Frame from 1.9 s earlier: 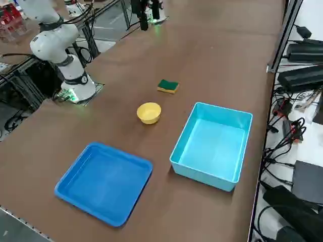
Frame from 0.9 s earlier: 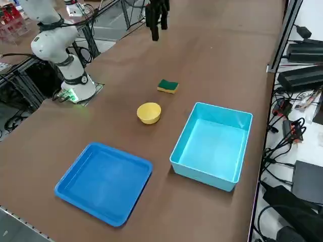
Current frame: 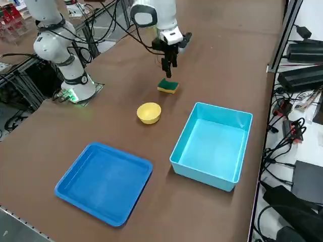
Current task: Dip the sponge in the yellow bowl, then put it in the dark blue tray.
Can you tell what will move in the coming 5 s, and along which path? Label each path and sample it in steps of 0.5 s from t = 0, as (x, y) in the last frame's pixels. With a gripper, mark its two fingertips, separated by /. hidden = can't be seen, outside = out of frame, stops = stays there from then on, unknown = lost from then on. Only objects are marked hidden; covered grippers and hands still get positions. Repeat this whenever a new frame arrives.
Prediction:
green and yellow sponge: (168, 86) (168, 86) (168, 86) (168, 86) (168, 87) (167, 87) (167, 87) (164, 84) (161, 82) (151, 87) (138, 99)
gripper: (169, 77)/(175, 67) (169, 84)/(174, 74) (167, 86)/(171, 77) (165, 88)/(170, 79) (164, 90)/(169, 81) (164, 92)/(168, 83) (164, 93)/(168, 85) (165, 91)/(168, 87) (163, 86)/(166, 82) (146, 90)/(149, 85) (133, 106)/(137, 99)

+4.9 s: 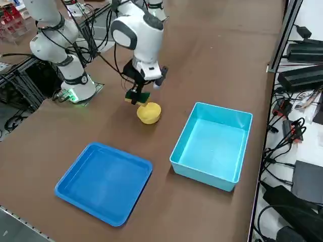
green and yellow sponge: (137, 98) (141, 101) (144, 104) (146, 105) (147, 105) (148, 106) (148, 107) (148, 108) stops
gripper: (134, 103)/(138, 97) (138, 107)/(141, 101) (141, 110)/(144, 104) (143, 111)/(146, 105) (143, 112)/(147, 106) (145, 112)/(148, 105) (144, 113)/(147, 106) (143, 113)/(147, 107) (143, 114)/(147, 108) stops

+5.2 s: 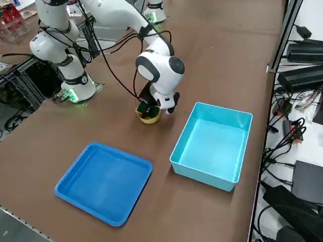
green and yellow sponge: (148, 110) (148, 109) (148, 108) (148, 104) (147, 100) (142, 99) (128, 116) (114, 142) (102, 170) (99, 179) (100, 181)
gripper: (143, 116)/(147, 109) (143, 117)/(147, 109) (143, 115)/(147, 107) (144, 110)/(148, 102) (144, 104)/(148, 96) (140, 103)/(145, 94) (122, 120)/(129, 111) (97, 156)/(105, 145) (92, 179)/(99, 167) (96, 188)/(102, 176) (93, 191)/(103, 174)

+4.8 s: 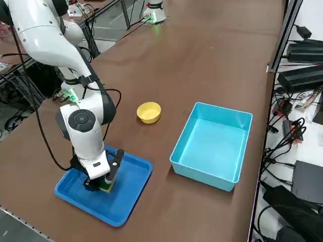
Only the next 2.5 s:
gripper: (96, 189)/(102, 176) (91, 192)/(102, 173) (90, 170)/(104, 149) (109, 130)/(122, 108) (140, 73)/(152, 56) (156, 40)/(165, 27)

